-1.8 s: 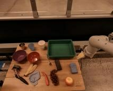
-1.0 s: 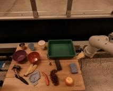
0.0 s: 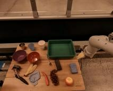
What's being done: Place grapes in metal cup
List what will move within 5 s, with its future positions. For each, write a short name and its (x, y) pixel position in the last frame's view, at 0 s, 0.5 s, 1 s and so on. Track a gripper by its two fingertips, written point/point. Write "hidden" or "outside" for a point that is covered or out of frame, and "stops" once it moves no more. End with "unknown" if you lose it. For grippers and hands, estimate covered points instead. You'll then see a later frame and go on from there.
robot's right gripper: (78, 59)/(89, 57) (77, 59)/(89, 57) (70, 60)/(80, 56) (60, 63)/(69, 57) (59, 65)/(68, 58) (55, 71)/(63, 63) (51, 78)/(59, 69) (50, 81)/(58, 73) (49, 82)/(57, 75) (51, 81)/(54, 78) (52, 79)/(53, 78)

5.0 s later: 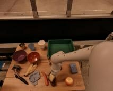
bunch of dark grapes: (53, 79) (56, 75) (59, 65) (57, 51) (52, 44) (50, 43) (47, 42) (40, 41) (35, 40) (30, 39) (27, 39)
robot's right gripper: (52, 79)/(53, 78) (56, 75)/(57, 74) (59, 65)/(60, 65) (58, 52)/(58, 51) (51, 43)/(51, 43) (50, 43)/(51, 43) (48, 43)/(49, 42) (40, 41)/(40, 41) (35, 41)/(35, 40) (28, 40)/(29, 39) (28, 39)/(28, 39)

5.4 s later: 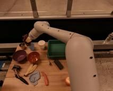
bunch of dark grapes: (27, 40) (25, 39) (23, 38) (24, 38) (23, 40) (21, 41) (20, 41) (19, 41) (20, 41) (20, 42) (21, 43)
robot's right gripper: (27, 41)/(28, 40) (26, 39)/(26, 39) (24, 38)/(24, 38) (24, 39)/(25, 38) (23, 41)/(23, 40) (22, 41)/(22, 40) (20, 40)/(20, 40) (20, 40)/(21, 40) (19, 41)/(20, 40) (19, 43)/(21, 40) (17, 46)/(22, 38)

